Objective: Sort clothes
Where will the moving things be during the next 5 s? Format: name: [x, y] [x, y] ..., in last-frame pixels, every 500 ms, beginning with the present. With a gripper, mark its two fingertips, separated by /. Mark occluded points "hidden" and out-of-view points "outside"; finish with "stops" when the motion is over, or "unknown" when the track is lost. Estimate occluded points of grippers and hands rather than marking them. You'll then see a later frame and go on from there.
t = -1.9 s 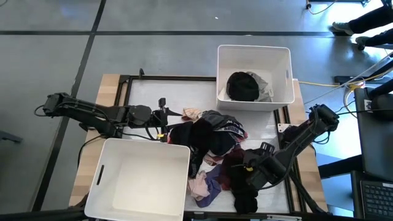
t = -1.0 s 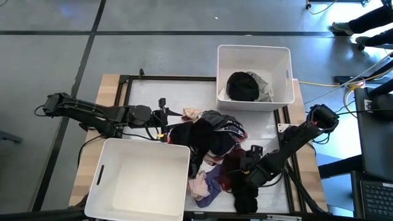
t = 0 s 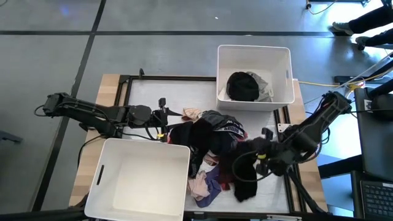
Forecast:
black garment: [241, 169] [241, 136] [251, 95] [258, 75] [248, 77] [243, 84] [241, 84] [239, 82] stops
robot's right gripper: [247, 153]/[247, 152] [250, 119]/[250, 118] [267, 71]/[267, 70] [278, 38]/[279, 38] [255, 43]/[255, 43] [241, 68]/[241, 67] [235, 77]/[241, 71] [226, 88]/[232, 79] [212, 126]/[213, 114] [204, 140]/[204, 129] [201, 143]/[200, 133]

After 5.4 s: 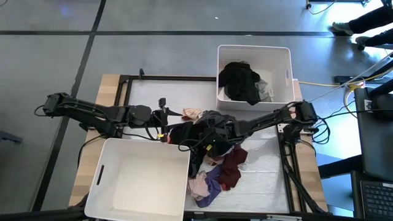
black garment with white tag: [201, 134] [204, 125] [206, 117] [207, 111] [208, 106] [209, 130] [210, 135] [210, 135] [210, 135] [214, 125] [217, 114]
navy boxer briefs: [224, 139] [221, 135] [219, 131] [218, 126] [217, 122] [216, 128] stops
robot's right gripper: [200, 139]/[200, 137] [202, 128]/[202, 128] [212, 110]/[213, 109] [216, 96]/[217, 95] [216, 97]/[217, 95] [218, 130]/[218, 129] [213, 141]/[213, 137] [208, 148]/[208, 138] [207, 136]/[207, 134] [217, 114]/[218, 113] [220, 102]/[220, 102]

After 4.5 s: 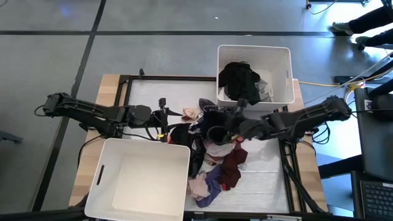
black garment with white tag: [214, 125] [217, 114] [229, 92] [241, 71] [243, 71] [244, 78] [244, 82] stops
robot's right gripper: [217, 114]/[218, 113] [220, 102]/[220, 102] [235, 70]/[235, 70] [254, 46]/[255, 45] [253, 57]/[255, 56] [246, 73]/[254, 67] [240, 89]/[246, 82] [223, 117]/[226, 107] [212, 143]/[212, 132] [205, 153]/[204, 142] [197, 155]/[197, 145]

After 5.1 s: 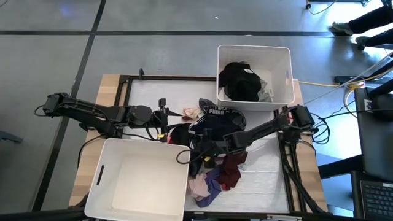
black underwear with printed waistband: [188, 147] [189, 146] [190, 144] [198, 137] [213, 117] [235, 84] [238, 80] [242, 76] [244, 73] stops
robot's right gripper: [196, 154]/[196, 144] [197, 147]/[197, 147] [199, 141]/[199, 141] [210, 124]/[210, 123] [227, 98]/[228, 97] [249, 66]/[250, 65] [269, 40]/[270, 39] [263, 55]/[263, 54] [252, 65]/[255, 63] [251, 67]/[260, 61] [242, 94]/[248, 85]

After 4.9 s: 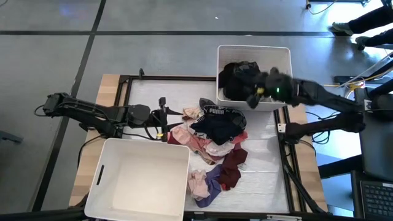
navy boxer briefs: [216, 129] [216, 129] [216, 129] [216, 129] [216, 129] [218, 129] [220, 128] [222, 122] [219, 119] [211, 117] [193, 118]
robot's left gripper: [184, 115]/[184, 122] [192, 115]/[193, 123] [205, 115]/[206, 123] [204, 133]/[204, 139] [205, 130]/[204, 136] [205, 134]/[205, 135] [210, 132]/[210, 132] [212, 120]/[212, 120] [212, 113]/[212, 113] [203, 104]/[203, 105] [189, 90]/[189, 90]
robot's right gripper: [244, 87]/[251, 78] [237, 103]/[242, 93] [235, 110]/[238, 99] [235, 119]/[237, 107] [232, 124]/[233, 111] stops

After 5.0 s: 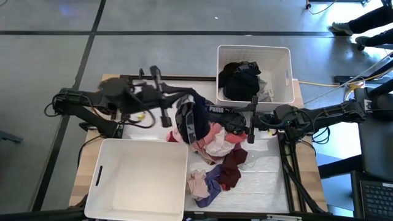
navy boxer briefs: [193, 118] [170, 119] [152, 149] [173, 159] [172, 161] [171, 163] [170, 163] [169, 168] stops
robot's left gripper: [189, 90]/[189, 90] [150, 94]/[150, 94] [141, 126]/[140, 127] [167, 148]/[167, 149] [165, 144]/[165, 144] [167, 144]/[167, 145] [173, 126]/[175, 134] [183, 114]/[186, 122] [188, 117]/[190, 125] stops
robot's right gripper: [230, 124]/[231, 111] [230, 121]/[232, 109] [230, 121]/[232, 109] [230, 121]/[232, 109] [230, 121]/[231, 109] [230, 121]/[231, 109] [230, 121]/[231, 109] [230, 121]/[231, 109] [230, 130]/[231, 119] [235, 133]/[237, 123] [233, 127]/[235, 119]

